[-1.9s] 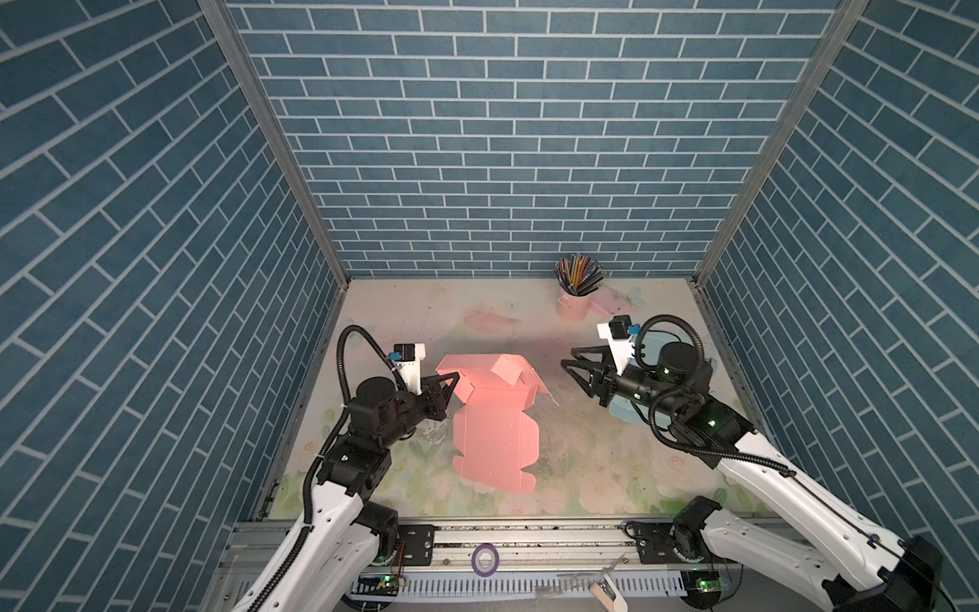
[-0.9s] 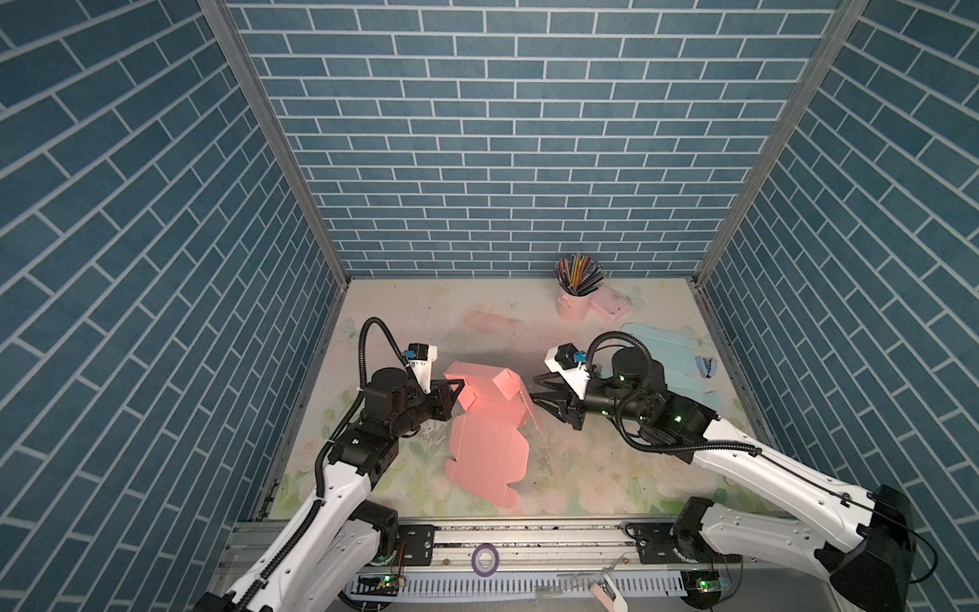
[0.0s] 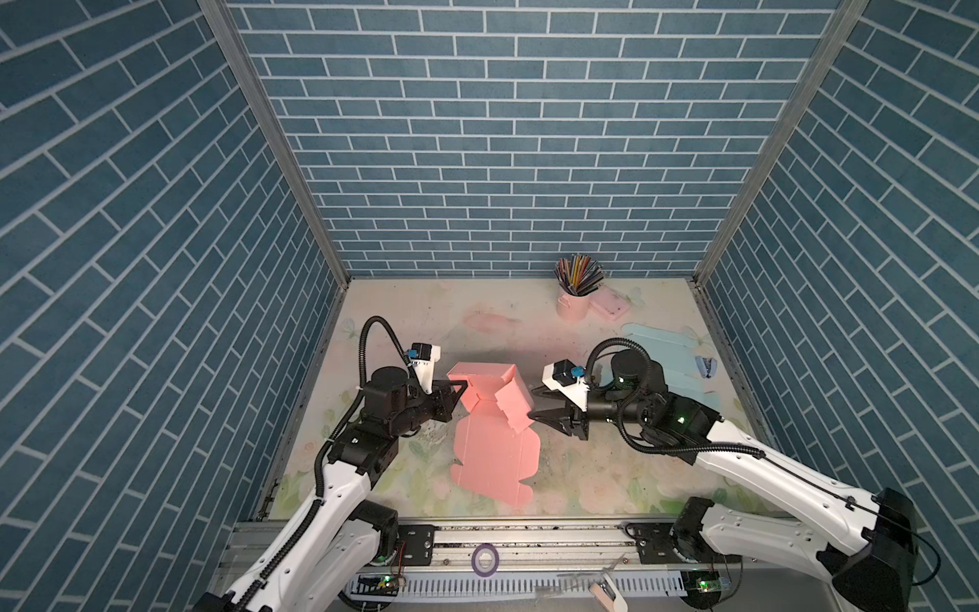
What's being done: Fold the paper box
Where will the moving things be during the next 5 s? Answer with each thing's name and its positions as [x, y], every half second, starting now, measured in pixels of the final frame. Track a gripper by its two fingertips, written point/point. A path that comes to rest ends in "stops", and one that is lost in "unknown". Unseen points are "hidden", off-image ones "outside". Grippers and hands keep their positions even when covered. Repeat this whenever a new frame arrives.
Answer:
pink paper box: [496, 430] [487, 426] [481, 419] [485, 411] [494, 408] [499, 407] [501, 405] [503, 402] [505, 402] [506, 405] [509, 409]
robot's left gripper: [465, 383]/[466, 384] [456, 384]/[458, 384] [440, 383]/[442, 382] [441, 384]/[443, 384] [453, 381]/[455, 381] [459, 381]/[461, 381] stops
robot's right gripper: [529, 415]/[532, 394] [508, 401]/[512, 386] [493, 387]/[503, 373] [497, 371]/[505, 365] [513, 362]/[516, 359] [518, 355]/[522, 353] [521, 359]/[526, 356] [521, 359]/[530, 354] [526, 358]/[529, 357] [525, 361]/[535, 356] [532, 387]/[558, 369]

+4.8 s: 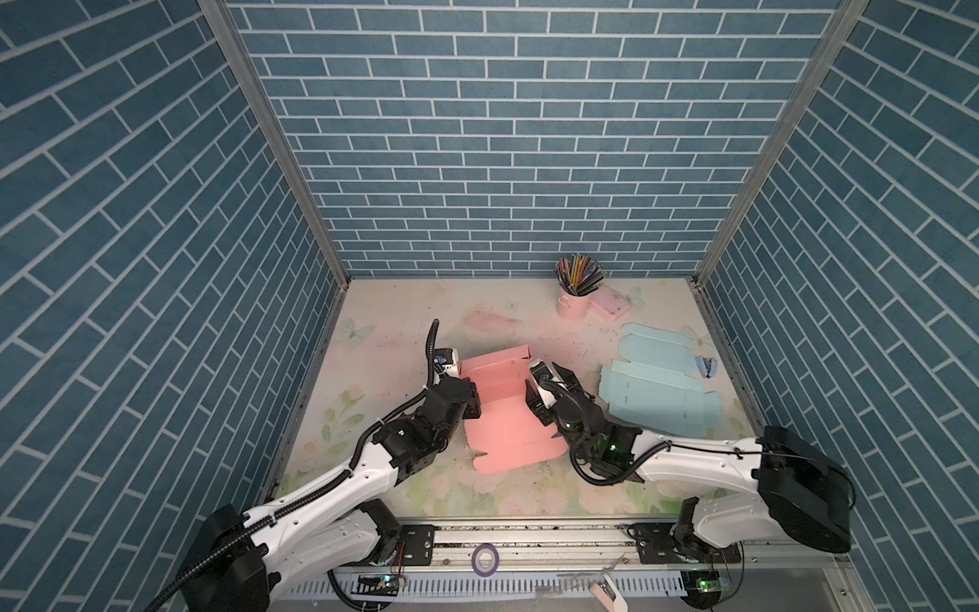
robot's right gripper: [527, 381]/[552, 365] [536, 387]/[563, 366] [521, 371]/[536, 358] [517, 357]/[528, 350] [519, 352]/[526, 348] [514, 351]/[524, 344] [514, 344]/[522, 340] [514, 345]/[522, 341] [513, 362]/[532, 350] [521, 373]/[550, 358] [527, 377]/[556, 362]

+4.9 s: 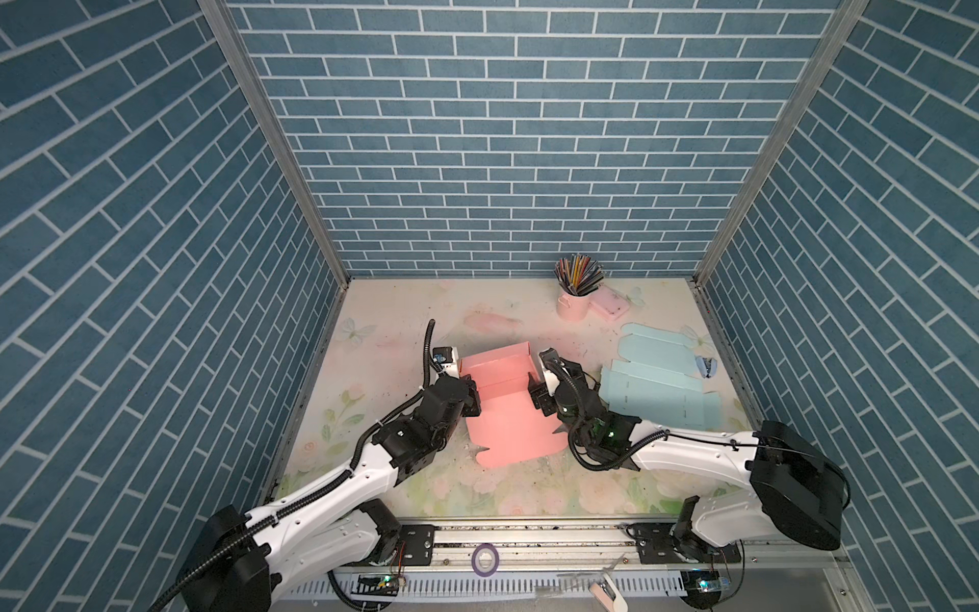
pink paper box: [509, 405] [502, 407] [503, 425] [494, 444] [485, 445] [480, 437] stops
robot's left gripper: [468, 377]/[470, 377] [462, 377]/[464, 377] [477, 376]/[479, 377] [475, 397]/[477, 398] [469, 403]/[471, 404] [467, 402]/[469, 403] [465, 396]/[471, 400] [463, 388]/[476, 395] [424, 388]/[464, 400] [419, 451]/[459, 453] [432, 460]/[466, 454]
robot's right gripper: [530, 374]/[559, 360] [529, 389]/[557, 369] [568, 353]/[597, 345] [579, 356]/[604, 355] [588, 353]/[612, 353] [594, 355]/[618, 355] [598, 354]/[620, 355] [594, 358]/[617, 358] [576, 359]/[598, 357] [562, 366]/[585, 361] [560, 366]/[582, 360]

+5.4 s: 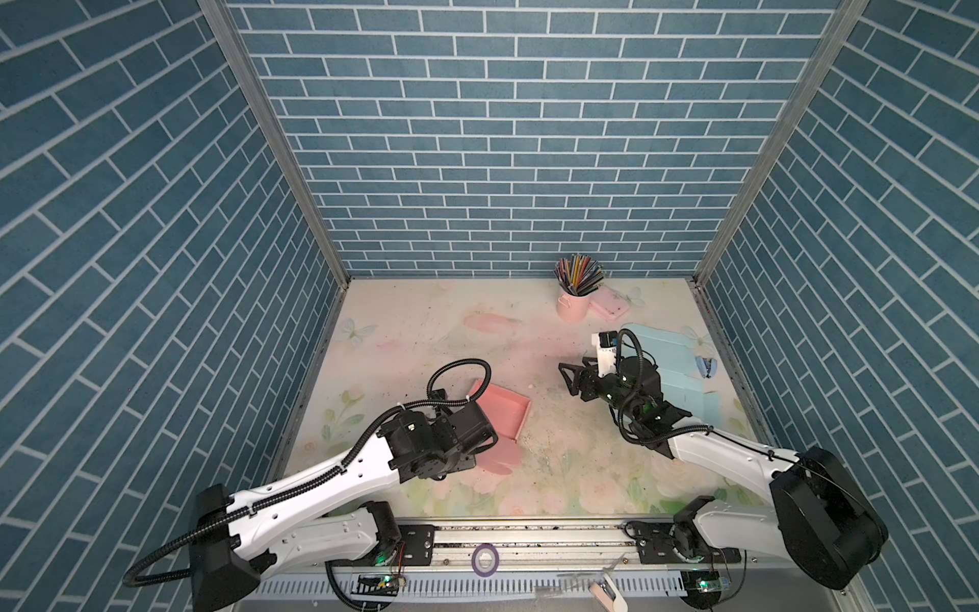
pink paper box: [480, 430] [497, 430] [508, 430] [508, 430] [508, 430] [509, 427] [508, 435] [494, 421] stops
robot's left gripper: [444, 456]/[466, 451] [452, 444]/[456, 443] [470, 411]/[470, 411] [427, 429]/[463, 429] [448, 437]/[477, 429] [463, 428]/[473, 425] [469, 423]/[469, 423] [483, 390]/[484, 391] [495, 384]/[496, 385] stops
robot's right gripper: [560, 366]/[582, 360] [563, 362]/[586, 355] [560, 371]/[579, 360] [549, 371]/[565, 354] [548, 373]/[564, 355] [551, 372]/[569, 355] [555, 371]/[573, 355] [535, 371]/[544, 342] [529, 392]/[529, 365] [526, 382]/[525, 372] [526, 379]/[526, 376]

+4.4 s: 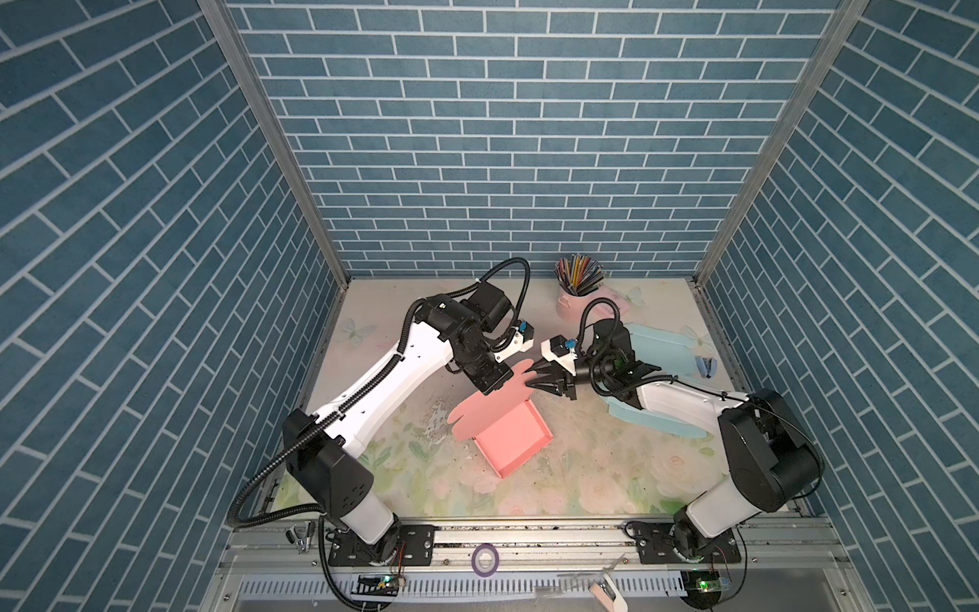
pink paper box: [503, 421] [501, 418] [506, 408] [513, 396] [519, 387] [520, 387] [520, 387] [521, 387] [524, 387] [525, 385] [522, 375]
robot's left gripper: [500, 386]/[500, 387] [498, 385]/[499, 386] [484, 373]/[506, 395] [461, 357]/[491, 369] [469, 367]/[495, 377] [471, 354]/[490, 364] [479, 357]/[490, 363] [481, 362]/[490, 368] [492, 371]/[493, 372] [494, 373]/[494, 373] [493, 361]/[494, 361]
robot's right gripper: [526, 383]/[525, 371] [526, 379]/[526, 376] [529, 381]/[529, 380] [544, 374]/[544, 374] [554, 368]/[554, 368] [556, 368]/[556, 368] [556, 369]/[556, 369] [556, 369]/[556, 368] [558, 363]/[559, 361] [554, 364]/[556, 362] [554, 350]/[556, 349]

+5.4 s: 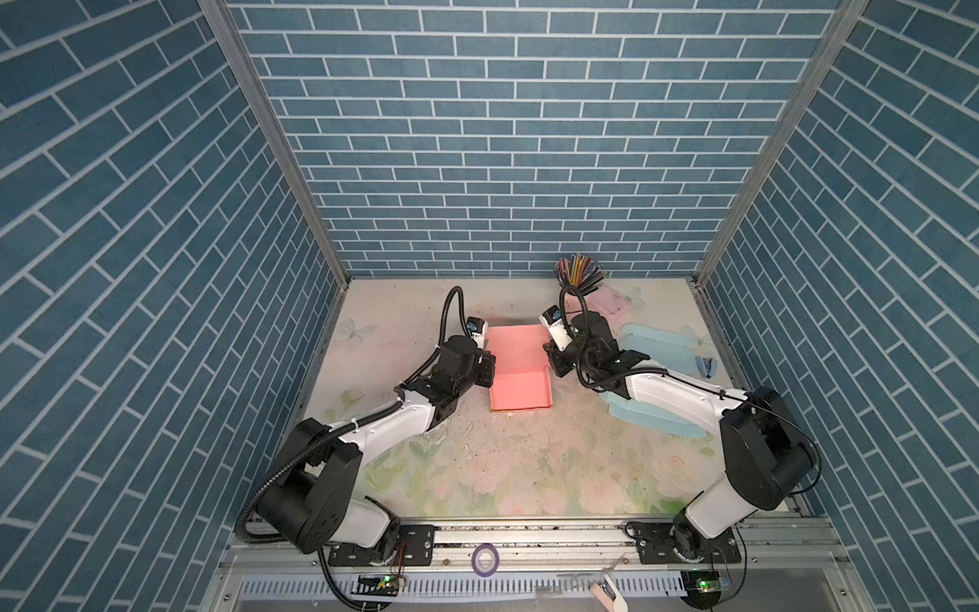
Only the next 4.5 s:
pink paper box: [519, 367] [522, 364] [525, 366] [528, 367] [530, 370] [531, 376] [532, 383] [536, 388] stops
robot's left gripper: [489, 353]/[490, 354] [495, 350]/[496, 350] [498, 349]/[499, 349] [500, 355]/[501, 355] [501, 357]/[502, 357] [503, 362]/[504, 362] [502, 371]/[503, 371] [505, 375]/[506, 375] stops
robot's right gripper: [543, 347]/[547, 345] [541, 352]/[549, 348] [539, 345]/[551, 343] [540, 339]/[553, 338] [543, 356]/[556, 354] [544, 363]/[558, 362] [547, 373]/[561, 371] [549, 376]/[563, 374] stops

